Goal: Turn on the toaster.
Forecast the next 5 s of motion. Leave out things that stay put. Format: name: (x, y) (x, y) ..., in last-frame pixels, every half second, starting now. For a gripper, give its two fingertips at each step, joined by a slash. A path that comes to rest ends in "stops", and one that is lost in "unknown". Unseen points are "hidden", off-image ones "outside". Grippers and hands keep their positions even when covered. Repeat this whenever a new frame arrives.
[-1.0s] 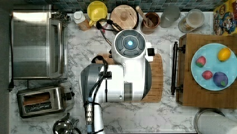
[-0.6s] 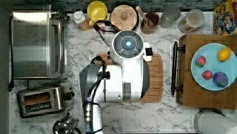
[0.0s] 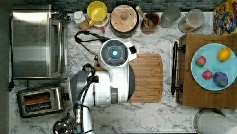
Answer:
gripper: (110, 65)/(107, 64) (90, 82)/(87, 81) (78, 89)/(75, 89) (71, 96)/(67, 96) (67, 98)/(64, 99) (67, 96)/(64, 96) (72, 98)/(69, 98) (72, 96)/(69, 97) (74, 95)/(71, 95) stops

